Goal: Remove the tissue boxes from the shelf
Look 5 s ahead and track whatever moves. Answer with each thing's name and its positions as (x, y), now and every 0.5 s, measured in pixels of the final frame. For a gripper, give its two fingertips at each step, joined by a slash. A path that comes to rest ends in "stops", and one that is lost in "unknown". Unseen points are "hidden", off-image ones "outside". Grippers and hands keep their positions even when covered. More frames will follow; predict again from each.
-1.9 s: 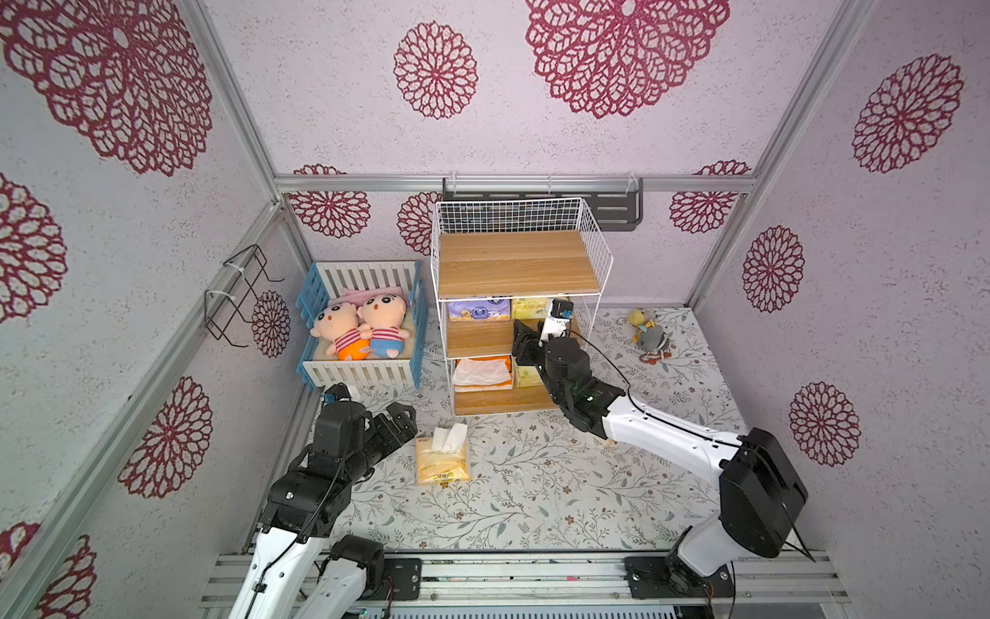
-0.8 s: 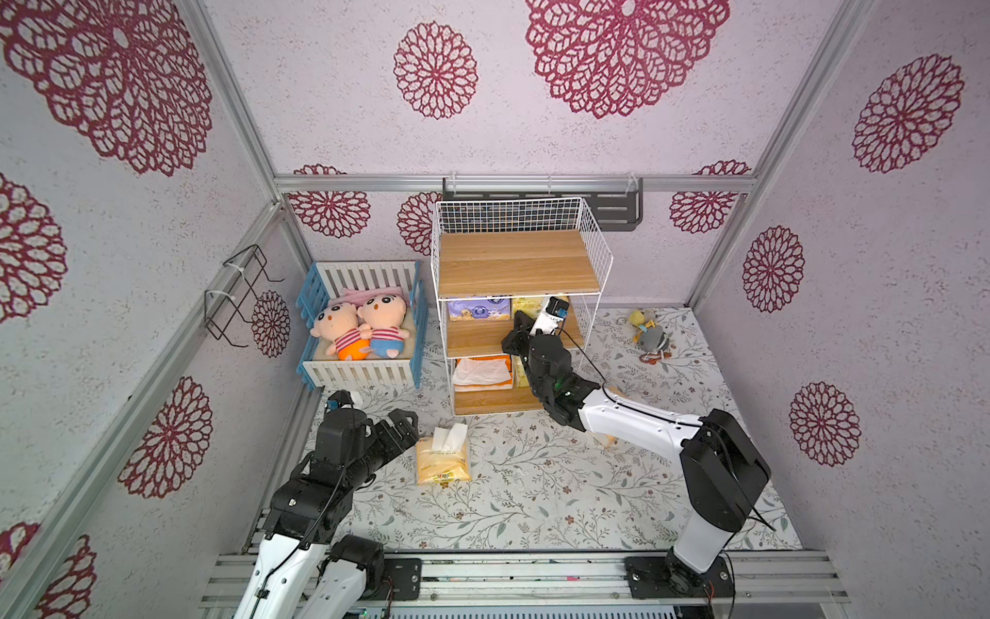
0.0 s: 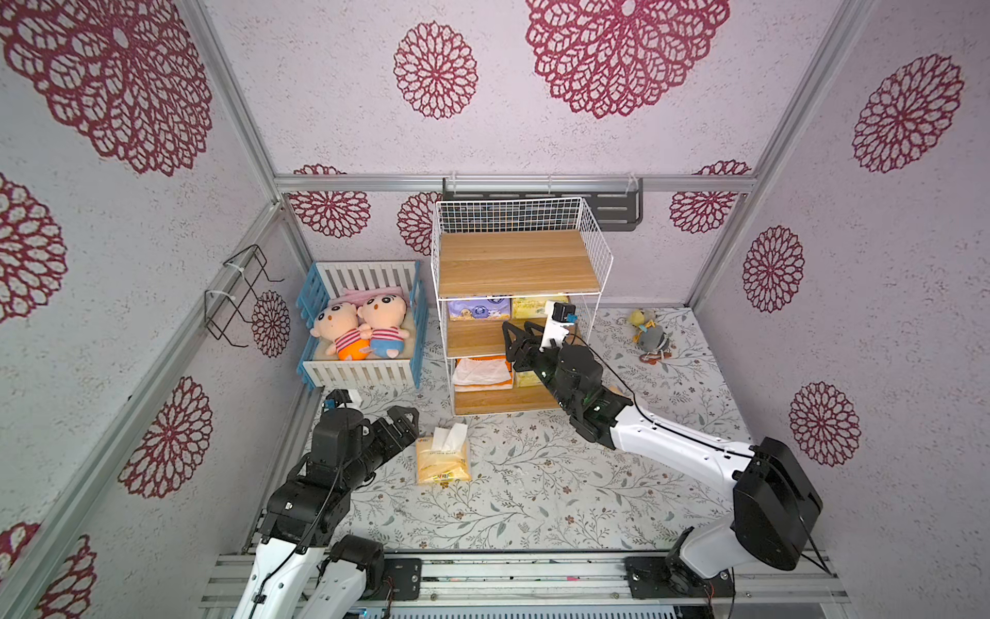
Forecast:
robot's left gripper: (386, 437)/(418, 412) (388, 433)/(418, 408) (391, 433)/(421, 409) (392, 437)/(421, 412) (389, 406)/(420, 381) (404, 365)/(436, 341) (417, 344)/(448, 320) (423, 335)/(452, 312) (432, 329)/(454, 313) (441, 327)/(462, 313) (451, 338)/(470, 327)
robot's right gripper: (505, 324)/(526, 323) (483, 310)/(505, 311) (492, 304)/(518, 309) (490, 300)/(502, 303) (522, 319)/(525, 320) (556, 330)/(574, 333) (575, 318)/(599, 320) (570, 308)/(590, 308) (575, 305)/(577, 305) (578, 307)/(581, 306) (593, 323)/(596, 323)

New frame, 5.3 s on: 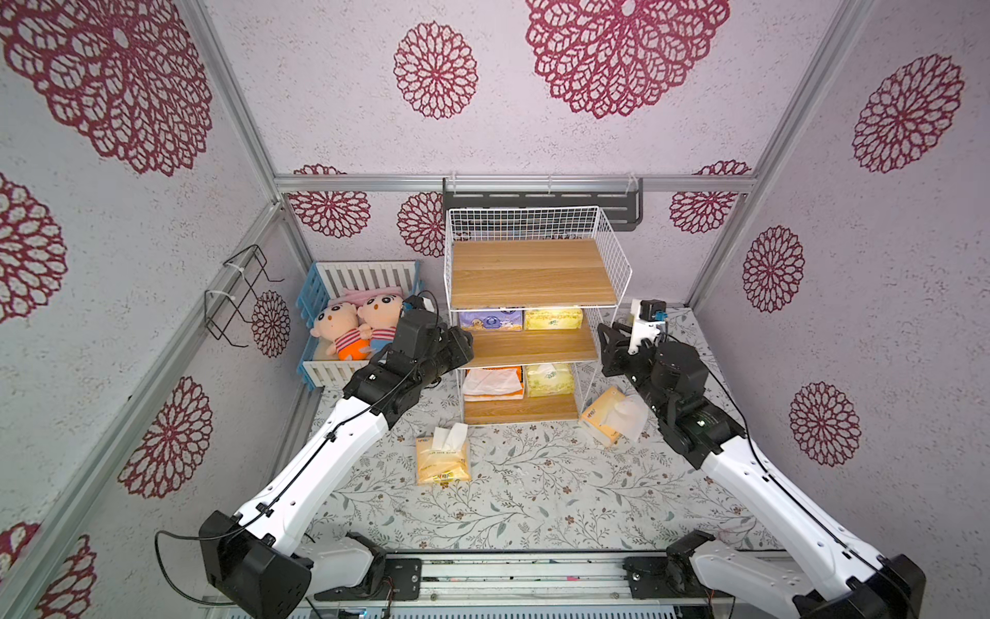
robot's left gripper: (451, 346)/(470, 336) (445, 349)/(465, 338) (435, 351)/(463, 337) (438, 348)/(464, 334) (436, 345)/(463, 331) (431, 343)/(458, 329) (429, 344)/(456, 329) (428, 344)/(455, 329) (424, 346)/(450, 331) (417, 352)/(445, 336) (415, 359)/(444, 343)
robot's right gripper: (598, 327)/(611, 325) (613, 329)/(625, 327) (570, 375)/(583, 370) (522, 379)/(535, 374) (503, 368)/(518, 362) (494, 356)/(509, 349) (494, 349)/(509, 343) (495, 345)/(512, 338) (493, 339)/(512, 332) (503, 332)/(532, 327) (509, 319)/(539, 319)

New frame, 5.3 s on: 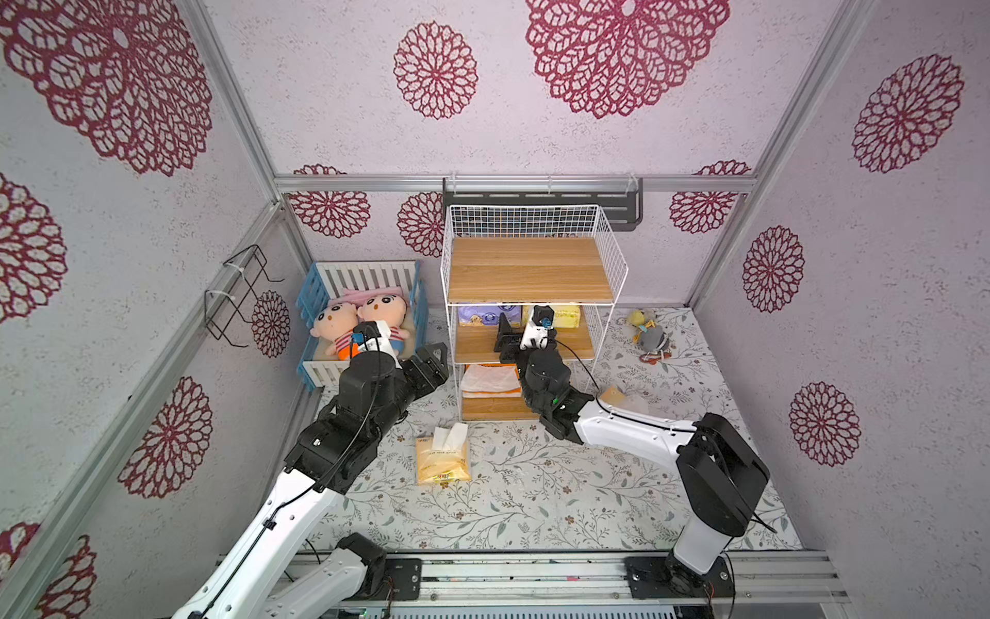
robot's left gripper: (415, 362)/(444, 346) (414, 369)/(444, 353) (407, 369)/(442, 349) (401, 365)/(437, 345) (382, 375)/(415, 351) (385, 381)/(418, 358) (394, 367)/(426, 346) (407, 339)/(438, 320) (414, 322)/(441, 302) stops
robot's right gripper: (502, 315)/(534, 315) (505, 311)/(510, 311) (516, 319)/(534, 322) (533, 301)/(554, 315) (562, 294)/(575, 311) (571, 305)/(571, 306) (593, 311)/(594, 311) (637, 307)/(638, 307) (580, 306)/(592, 310) (543, 312)/(554, 316) (521, 299)/(537, 305)

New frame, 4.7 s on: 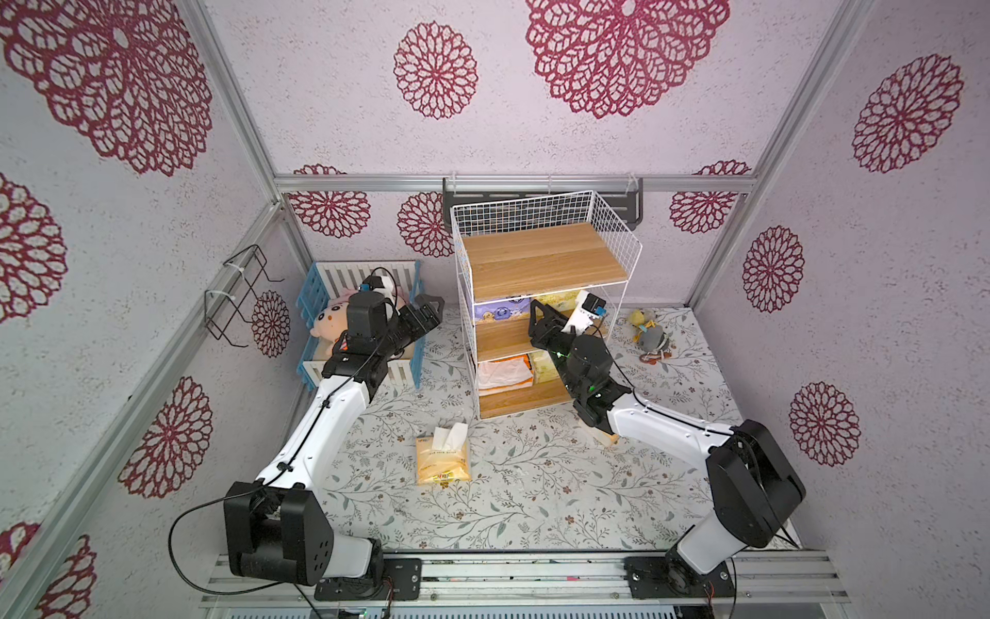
purple tissue pack: (500, 303) (500, 303) (498, 303) (499, 307) (503, 316) (517, 350) (539, 408) (541, 445) (535, 472) stops
robot's left gripper: (415, 320)/(442, 300) (415, 320)/(442, 301) (416, 320)/(443, 302) (417, 320)/(443, 302) (418, 321)/(444, 302) (427, 334)/(453, 313) (429, 342)/(457, 320) (429, 349)/(461, 329) (455, 375)/(490, 358) (476, 427)/(514, 410) (486, 475)/(514, 450)
robot's right gripper: (532, 302)/(544, 307) (517, 295)/(534, 302) (509, 288)/(525, 298) (519, 295)/(519, 295) (529, 315)/(529, 315) (550, 336)/(551, 337) (571, 389)/(571, 389) (572, 453)/(572, 453) (563, 458)/(569, 462) (549, 424)/(564, 431) (562, 429)/(583, 436)

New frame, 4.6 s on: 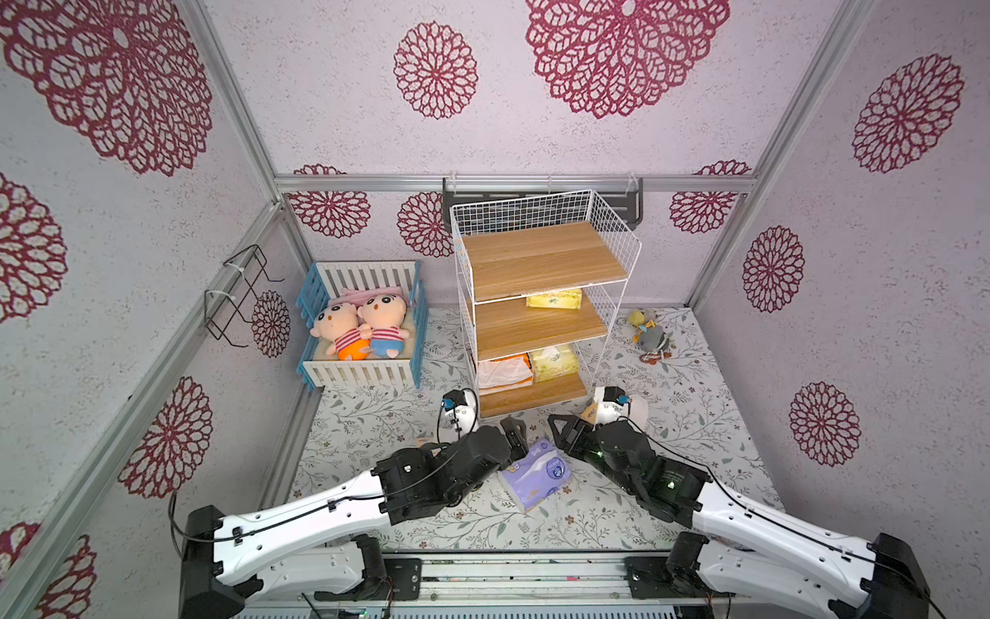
purple tissue pack: (535, 474) (535, 474) (535, 474) (535, 473) (537, 471) (548, 467) (552, 460) stops
robot's left gripper: (484, 442)/(523, 424) (493, 472)/(521, 446) (522, 469)/(549, 442) (490, 466)/(526, 440) (488, 492)/(520, 466) (516, 464)/(541, 436) (516, 418)/(543, 391) (484, 403)/(519, 381) (441, 384)/(475, 364) (439, 381)/(472, 363) (448, 380)/(480, 363)
robot's right gripper: (550, 418)/(567, 426) (561, 434)/(582, 440) (559, 449)/(581, 454) (555, 453)/(577, 458) (551, 455)/(575, 460) (552, 446)/(574, 450) (570, 419)/(593, 423) (574, 378)/(599, 380) (550, 334)/(578, 335) (556, 311)/(584, 315) (558, 295)/(587, 300)

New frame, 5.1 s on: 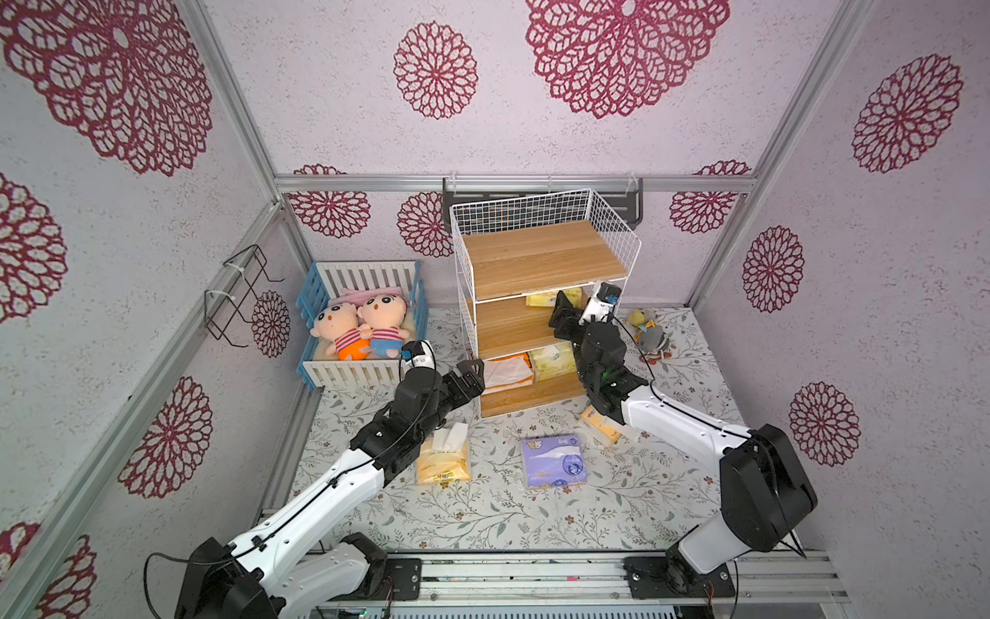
robot's left gripper: (449, 379)/(480, 362) (454, 382)/(485, 366) (455, 391)/(484, 374) (452, 392)/(481, 375) (449, 381)/(478, 365) (440, 382)/(469, 366) (435, 383)/(463, 366) (431, 386)/(459, 369) (429, 389)/(457, 372) (426, 390)/(453, 372) (438, 386)/(463, 371)
robot's right gripper: (560, 293)/(590, 299) (568, 284)/(595, 295) (575, 290)/(584, 294) (576, 293)/(577, 294) (565, 289)/(576, 295) (549, 288)/(561, 297) (548, 277)/(565, 293) (549, 274)/(567, 292) (559, 281)/(563, 286) (570, 291)/(571, 292) (576, 293)/(589, 307)

